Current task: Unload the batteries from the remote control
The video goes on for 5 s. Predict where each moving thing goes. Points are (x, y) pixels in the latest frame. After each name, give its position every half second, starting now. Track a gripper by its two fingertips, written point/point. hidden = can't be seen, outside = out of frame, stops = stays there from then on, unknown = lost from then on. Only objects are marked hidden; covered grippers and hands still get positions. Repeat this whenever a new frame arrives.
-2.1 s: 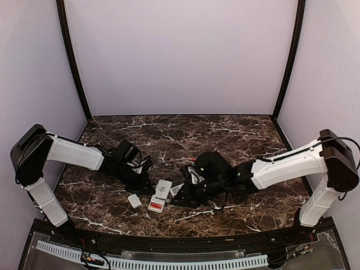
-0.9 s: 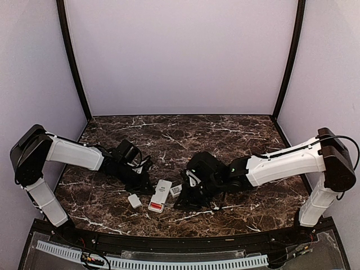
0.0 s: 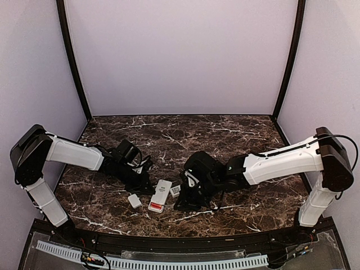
red battery: (156, 207) (156, 207) (155, 207) (154, 207) (152, 206) (152, 206) (152, 206) hidden (152, 206) (148, 205) (145, 203)
thin screwdriver: (173, 206) (172, 207) (172, 207) (170, 208) (171, 205) (179, 194) (185, 186) (188, 188) (191, 188) (197, 181) (203, 173)
robot's left gripper: (154, 193)/(155, 193) (154, 193)/(155, 193) (154, 193)/(155, 193) (154, 194)/(155, 194) (154, 194)/(155, 194) (149, 190)/(157, 189) (143, 194)/(160, 199) (147, 196)/(166, 203) (153, 189)/(170, 199) (157, 192)/(167, 198) (150, 189)/(160, 196)
robot's right gripper: (175, 208)/(178, 209) (174, 209)/(177, 209) (174, 209)/(177, 210) (172, 210)/(175, 211) (167, 207)/(170, 208) (175, 195)/(178, 196) (188, 189)/(190, 190) (191, 189)/(193, 190) (192, 189)/(195, 190) (194, 188)/(197, 189) (203, 175)/(205, 177)

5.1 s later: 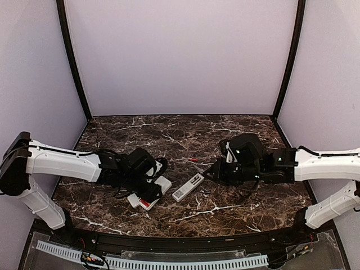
white remote control with green label: (155, 193) (160, 207) (156, 214) (162, 211) (166, 208) stops
red battery: (145, 203) (147, 216) (142, 219) (147, 215) (151, 212) stops
thin screwdriver: (204, 172) (208, 171) (209, 173) (211, 176) (216, 178) (206, 185) (182, 198) (170, 210) (168, 213) stops
robot's left gripper: (151, 188)/(161, 195) (158, 201)/(165, 211) (155, 207)/(161, 218) (161, 203)/(166, 215) (168, 193)/(176, 210) (143, 195)/(157, 200) (144, 211)/(154, 211) (145, 213)/(151, 212) (146, 212)/(151, 212) stops
robot's right gripper: (204, 174)/(207, 175) (210, 173)/(213, 174) (211, 175)/(213, 176) (211, 178)/(213, 179) (219, 179)/(221, 180) (211, 187)/(213, 188) (179, 200)/(182, 200) (171, 214)/(174, 213) stops

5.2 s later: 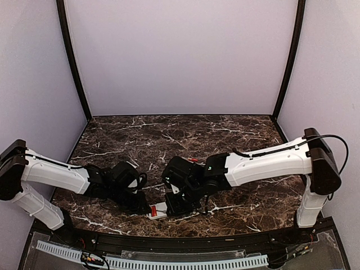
red battery: (152, 211) (152, 211) (152, 211) (153, 210) (153, 210) hidden hidden (157, 205) (164, 202) stops
thin screwdriver: (167, 212) (167, 212) (168, 211) (172, 201) (185, 191) (192, 193) (192, 192) (192, 192) (192, 195) (190, 200) (186, 205)
robot's left gripper: (148, 212)/(151, 212) (149, 212)/(150, 212) (149, 212)/(150, 212) (149, 211)/(151, 211) (144, 201)/(156, 202) (141, 208)/(158, 218) (139, 207)/(156, 217) (140, 205)/(152, 213) (145, 196)/(157, 200) (148, 194)/(158, 196) (157, 197)/(164, 197)
robot's right gripper: (168, 215)/(171, 214) (170, 214)/(173, 214) (171, 214)/(174, 214) (169, 202)/(172, 203) (186, 192)/(189, 193) (192, 194)/(194, 195) (193, 192)/(195, 193) (193, 192)/(196, 192) (193, 196)/(196, 196) (190, 202)/(193, 203) (188, 207)/(191, 207)

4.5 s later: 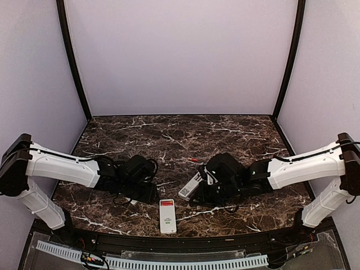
thin screwdriver: (190, 200) (186, 205) (184, 206) stops
robot's left gripper: (148, 194)/(158, 196) (157, 197)/(164, 197) (158, 200)/(164, 200) (159, 201)/(164, 200) stops
robot's right gripper: (190, 202)/(193, 203) (188, 207)/(191, 207) (185, 208)/(188, 209) stops

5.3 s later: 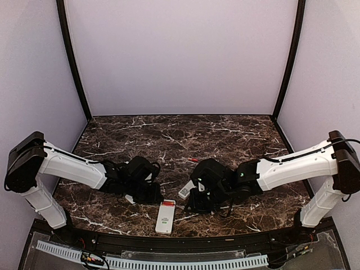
red battery: (168, 202) (168, 202) (168, 201) (170, 194) (171, 188) (169, 186) stops
thin screwdriver: (183, 207) (183, 208) (183, 206) (175, 201) (176, 195) (183, 194) (182, 199) (181, 203) (181, 205) stops
robot's left gripper: (162, 200)/(163, 200) (162, 200)/(163, 200) (162, 200)/(163, 200) (162, 200)/(163, 200) (160, 199)/(162, 199) (152, 193)/(163, 192) (154, 205)/(165, 206) (155, 211)/(162, 212) (156, 212)/(162, 213) stops
robot's right gripper: (185, 210)/(188, 211) (185, 211)/(188, 212) (184, 209)/(186, 209) (174, 202)/(176, 203) (177, 199)/(179, 200) (192, 196)/(194, 197) (190, 205)/(193, 206) (184, 206)/(187, 206) (183, 208)/(186, 209) stops

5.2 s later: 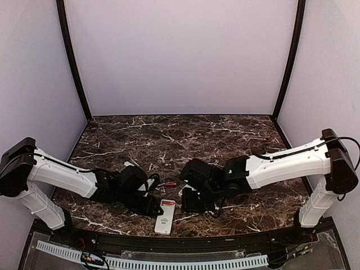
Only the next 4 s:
thin screwdriver: (181, 206) (181, 206) (182, 206) (183, 207) (183, 207) (183, 207) (177, 199) (182, 204) (186, 207)
robot's right gripper: (182, 209)/(186, 210) (182, 210)/(185, 210) (183, 210)/(186, 211) (184, 210)/(187, 211) (184, 210)/(187, 212) (185, 210)/(187, 211) (178, 202)/(180, 203) (186, 207)/(189, 208) (188, 211)/(191, 212)

